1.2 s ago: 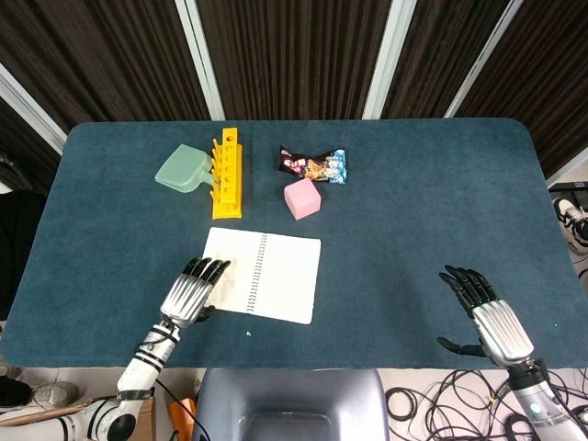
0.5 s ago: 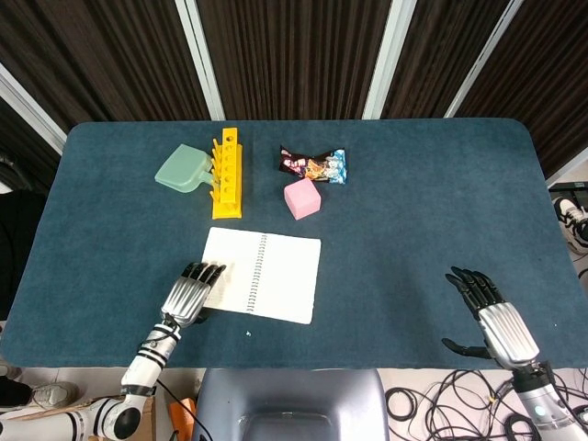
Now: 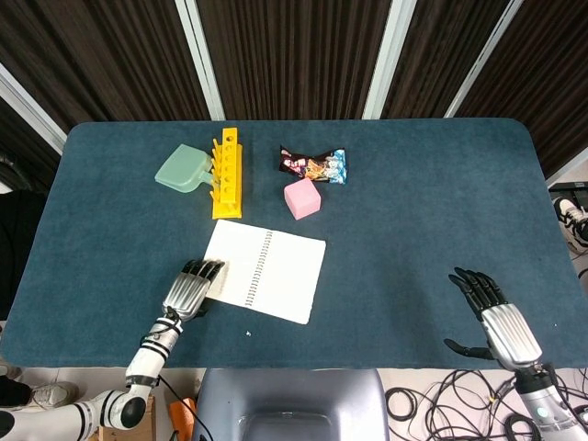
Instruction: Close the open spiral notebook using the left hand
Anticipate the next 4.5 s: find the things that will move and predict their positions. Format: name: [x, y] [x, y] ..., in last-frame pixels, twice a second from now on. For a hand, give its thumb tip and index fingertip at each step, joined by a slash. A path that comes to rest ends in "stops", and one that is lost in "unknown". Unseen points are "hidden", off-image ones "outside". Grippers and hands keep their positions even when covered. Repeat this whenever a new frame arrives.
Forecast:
spiral notebook: [262, 270] [262, 269] [266, 266] [264, 272] [260, 285] [278, 290] [283, 294] stops
left robot hand: [208, 300]/[224, 263] [211, 295]/[225, 262] [221, 287]/[232, 260] [229, 287]/[233, 276] [227, 308]/[235, 299] [258, 318]/[276, 315] [289, 317]/[318, 298] [276, 305]/[297, 275] [271, 307]/[288, 278] [153, 278]/[144, 237]
right robot hand: [445, 341]/[448, 276] [447, 340]/[451, 275] [445, 339]/[449, 274] [445, 339]/[449, 274] [445, 340]/[451, 274] [447, 338]/[453, 273] [449, 339]/[456, 274] [448, 339]/[455, 274] [448, 338]/[456, 273] [459, 332]/[468, 266]

